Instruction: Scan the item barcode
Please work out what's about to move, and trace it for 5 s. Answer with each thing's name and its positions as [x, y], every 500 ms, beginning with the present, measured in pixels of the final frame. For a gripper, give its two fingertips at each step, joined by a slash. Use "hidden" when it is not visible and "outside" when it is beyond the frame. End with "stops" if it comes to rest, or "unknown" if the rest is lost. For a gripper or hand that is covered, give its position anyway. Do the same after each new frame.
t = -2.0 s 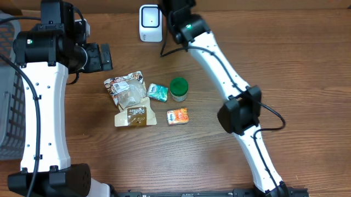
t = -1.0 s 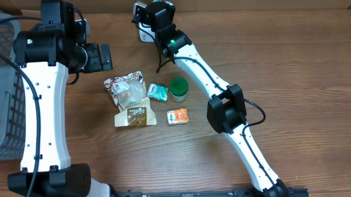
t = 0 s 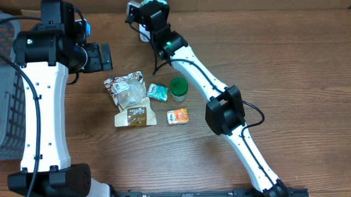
light teal wipes packet: [154, 4] hidden [263, 27] [257, 69] [262, 86] stops
robot's right gripper: [158, 3]/[158, 3] outside [277, 33]/[277, 33] [267, 73]/[267, 73] [270, 78]/[278, 84] [244, 74]/[252, 77] [209, 72]/[216, 73] [167, 104]/[169, 103] [165, 119]/[165, 118] [176, 122]/[176, 122] [185, 115]/[189, 115]

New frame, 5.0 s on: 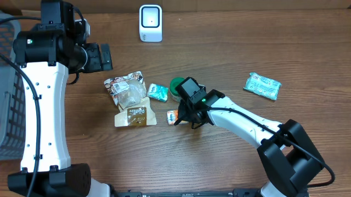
small orange packet: [178, 117] [177, 117] [176, 120] [187, 120] [196, 119] [196, 119] hidden hidden hidden [201, 108] [201, 108]
robot's right gripper: [185, 115]/[189, 115] [183, 115]/[188, 116] [185, 118]/[185, 118] [205, 108]/[205, 108] [206, 95]/[209, 93] [179, 123]/[179, 123] [179, 131]/[179, 131] [193, 129]/[193, 129] [205, 120]/[205, 120] [201, 104]/[206, 105] [208, 109]/[214, 110]

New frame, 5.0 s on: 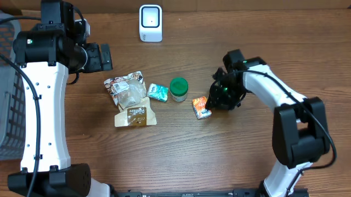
small orange packet: [201, 108] [201, 108] [205, 99] [211, 83] [217, 67] [208, 65] [188, 54] hidden hidden [152, 4] hidden
robot's right gripper: [208, 109]/[214, 110] [204, 115]/[210, 116] [204, 117]/[204, 117] [210, 93]/[210, 93] [218, 84]/[218, 84] [209, 79]/[209, 79] [189, 69]/[189, 69] [189, 39]/[189, 39] [163, 2]/[163, 2] [160, 11]/[160, 11] [160, 15]/[160, 15]

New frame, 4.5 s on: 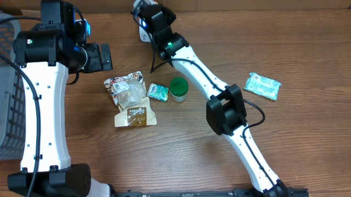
small orange packet: [152, 4] hidden hidden [214, 12] [253, 53] [249, 73] [245, 78] stops
robot's right gripper: [160, 11]/[160, 11] [160, 15]/[160, 15] [163, 20]/[163, 19] [239, 24]/[239, 24] [257, 65]/[257, 65] [252, 80]/[262, 84] [231, 63]/[248, 66] [171, 74]/[192, 69] [168, 82]/[192, 83] [169, 91]/[189, 91] [176, 92]/[191, 88]

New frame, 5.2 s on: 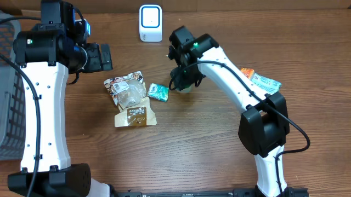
white jar with green lid: [184, 83] [189, 94] [190, 96] [190, 96] [190, 96] [191, 96] [189, 94] [172, 86] [167, 69] [172, 59] [176, 56]
robot's right gripper: [179, 86]/[191, 78] [187, 98]/[189, 81] [184, 101]/[185, 78] [187, 87]/[209, 79] [179, 95]/[200, 85] [183, 99]/[202, 90] [188, 98]/[200, 92] [179, 87]/[189, 79] [170, 72]/[176, 64] [182, 62]/[185, 53] [182, 62]/[185, 53]

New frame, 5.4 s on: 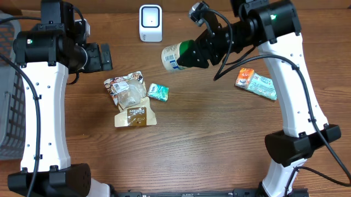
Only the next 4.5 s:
white jar with green lid: [179, 56] [173, 36] hidden hidden [156, 5] [155, 5] [153, 5] [151, 4] hidden [194, 40]
robot's right gripper: [183, 61]/[189, 52] [174, 39]/[187, 30] [163, 2]/outside [159, 9]/outside [163, 16]/[162, 3] [162, 14]/[161, 1] [160, 12]/outside [157, 13]/[155, 1] [157, 12]/outside [191, 36]/[205, 25]

